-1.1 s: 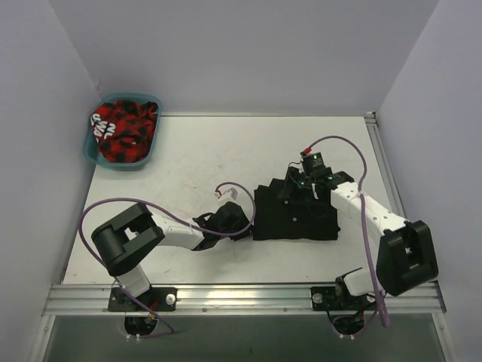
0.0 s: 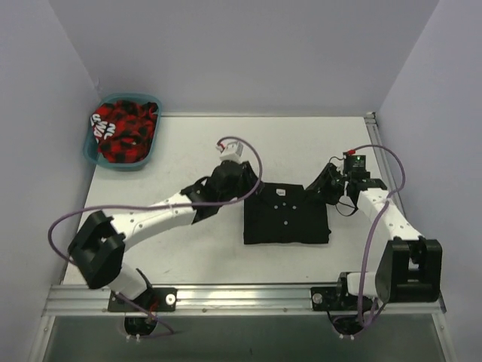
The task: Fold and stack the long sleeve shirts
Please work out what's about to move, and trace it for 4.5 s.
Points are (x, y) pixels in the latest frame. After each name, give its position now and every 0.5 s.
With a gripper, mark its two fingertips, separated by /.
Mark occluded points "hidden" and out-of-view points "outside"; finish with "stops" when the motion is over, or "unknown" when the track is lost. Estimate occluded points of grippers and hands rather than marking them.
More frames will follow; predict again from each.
black button-up shirt: (286, 213) (285, 213) (284, 213) (284, 213) (286, 207) (317, 162) (333, 135) (336, 130) stops
robot's left gripper: (257, 185)/(263, 184) (250, 201)/(254, 200) (206, 169)/(229, 164) (152, 192)/(176, 186) (148, 192)/(171, 185) (148, 193)/(171, 185) (145, 193)/(168, 184) (147, 194)/(169, 185) (127, 186)/(153, 178) (105, 227)/(135, 221)
robot's right gripper: (307, 189)/(314, 194) (312, 202)/(316, 206) (301, 212)/(312, 233) (281, 229)/(291, 251) (285, 221)/(287, 230) (319, 183)/(319, 189) (338, 143)/(338, 149) (335, 144)/(340, 168) (366, 160)/(388, 185) (372, 233)/(401, 250)

